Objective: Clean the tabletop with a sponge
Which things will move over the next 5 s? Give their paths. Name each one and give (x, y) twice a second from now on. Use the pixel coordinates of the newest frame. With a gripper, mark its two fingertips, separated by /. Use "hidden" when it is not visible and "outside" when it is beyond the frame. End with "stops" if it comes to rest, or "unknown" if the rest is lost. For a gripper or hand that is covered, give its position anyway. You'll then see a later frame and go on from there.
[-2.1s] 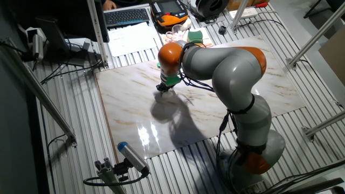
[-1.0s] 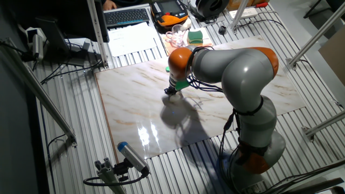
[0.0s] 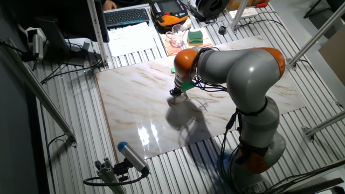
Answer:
white sponge: (180, 99) (180, 97) (180, 95) (180, 94) (181, 94) (182, 95) (181, 96) (178, 96) (175, 95) (174, 94) (172, 92)
gripper: (178, 94)/(179, 93) (178, 92)/(179, 92) (177, 90)/(178, 90) (177, 89)/(179, 88) (179, 89)/(180, 89) (180, 91)/(182, 90) (179, 92)/(181, 91) (175, 93)/(176, 93) (173, 92)/(174, 91) (172, 90)/(173, 89) (170, 88)/(172, 88)

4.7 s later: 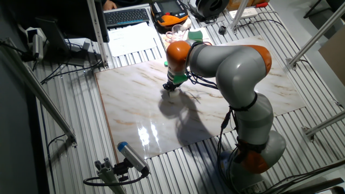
white sponge: (174, 93) (172, 91) (170, 90) (169, 89) (169, 88) stops
gripper: (171, 89)/(173, 89) (170, 88)/(171, 87) (168, 86)/(169, 86) (167, 85)/(168, 84) (167, 83)/(168, 83) stops

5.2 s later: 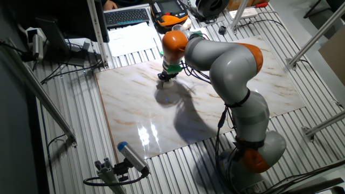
white sponge: (168, 84) (168, 81) (168, 80) (172, 81) (175, 80) (177, 80) (178, 80) (181, 80) (183, 81) stops
gripper: (166, 80)/(167, 79) (165, 77)/(167, 76) (166, 76)/(168, 75) (169, 76)/(170, 76) (172, 75)/(174, 75) (174, 76)/(175, 75) (175, 76)/(177, 75) (178, 76)/(179, 76) (182, 76)/(183, 76) stops

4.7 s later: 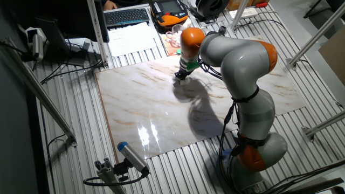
white sponge: (184, 81) (183, 83) (181, 84) (180, 86) (178, 88) (175, 89) (173, 90) (171, 92) (168, 94) (165, 95) (165, 96)
gripper: (181, 78)/(183, 77) (180, 79)/(181, 78) (179, 80)/(180, 79) (178, 81)/(179, 81) (175, 84)/(176, 83) (173, 86)/(174, 86) (171, 88)/(172, 87) (169, 87)/(171, 87) (167, 90)/(168, 89) (164, 90)/(165, 90) (163, 92)/(164, 92)

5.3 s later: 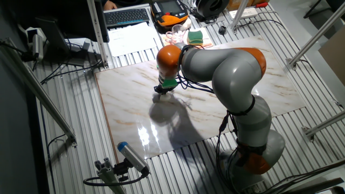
white sponge: (164, 97) (167, 96) (169, 96) (171, 95) (174, 93) (177, 91) (179, 88) (180, 86) (175, 85) (171, 85) (172, 84)
gripper: (163, 92)/(164, 92) (165, 92)/(167, 92) (168, 92)/(169, 91) (170, 90)/(171, 90) (172, 89)/(173, 89) (176, 87)/(177, 87) (179, 83)/(180, 82) (177, 82)/(179, 82) (171, 82)/(173, 82) (168, 82)/(169, 82) (168, 82)/(169, 82)

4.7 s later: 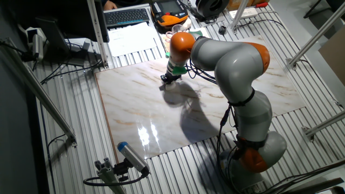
white sponge: (170, 85) (173, 84) (175, 82) (180, 83) (183, 84) (183, 85) (182, 87) (181, 89) (179, 91) (177, 93) (174, 94)
gripper: (167, 82)/(169, 82) (168, 81)/(169, 81) (173, 78)/(174, 78) (177, 78)/(178, 77) (180, 80)/(181, 79) (181, 81)/(182, 80) (180, 84)/(181, 84) (178, 86)/(179, 85) (176, 88)/(177, 88) (174, 89)/(176, 89) (170, 90)/(172, 90)

